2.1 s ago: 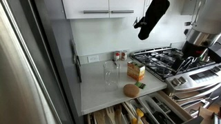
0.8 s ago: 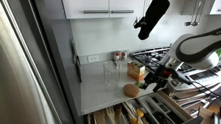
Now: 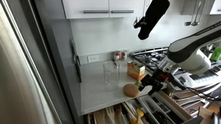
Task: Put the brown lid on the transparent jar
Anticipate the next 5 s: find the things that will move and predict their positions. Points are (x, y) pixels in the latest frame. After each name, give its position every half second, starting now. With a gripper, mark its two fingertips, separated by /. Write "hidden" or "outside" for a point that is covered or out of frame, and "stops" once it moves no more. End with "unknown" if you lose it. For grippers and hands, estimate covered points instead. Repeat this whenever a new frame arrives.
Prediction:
brown cork lid: (131, 91) (131, 91) (131, 91) (131, 91) (131, 91) (131, 91) (131, 90) (130, 82) (130, 73) (130, 63) (126, 58)
gripper: (149, 95)/(140, 91) (147, 97)/(139, 90) (142, 99)/(135, 92) (140, 97)/(133, 90) (138, 98)/(132, 90) (136, 98)/(131, 90) (134, 97)/(131, 92) (131, 87)/(129, 83) (131, 77)/(130, 73) (131, 66)/(131, 61) (127, 64)/(126, 58)

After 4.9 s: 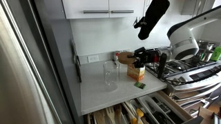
brown cork lid: (127, 58) (123, 58) (120, 58) (117, 58) (115, 59) (113, 60) (112, 60) (111, 61) (111, 62) (112, 63) (112, 63)
gripper: (128, 63)/(127, 58) (125, 64)/(124, 59) (122, 63)/(121, 58) (118, 63)/(117, 58) (117, 64)/(114, 60) (115, 64)/(113, 60) (114, 65)/(111, 61) (113, 65)/(110, 62) (114, 65)/(109, 60) (116, 64)/(109, 56) (117, 62)/(110, 56)

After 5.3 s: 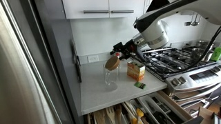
gripper: (118, 60)/(111, 55) (119, 58)/(111, 54) (119, 58)/(111, 55) (119, 57)/(112, 55) (125, 53)/(120, 55) (126, 55)/(122, 57) (120, 57)/(116, 60) (120, 55)/(115, 59) (122, 55)/(116, 59) (123, 56)/(117, 60) (122, 58)/(115, 61)

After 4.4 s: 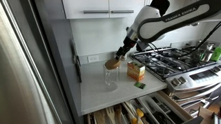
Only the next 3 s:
gripper: (123, 55)/(117, 59) (122, 57)/(116, 61) (122, 57)/(115, 61) (123, 55)/(116, 59) (124, 58)/(117, 62) (123, 57)/(117, 60) (127, 50)/(121, 53)

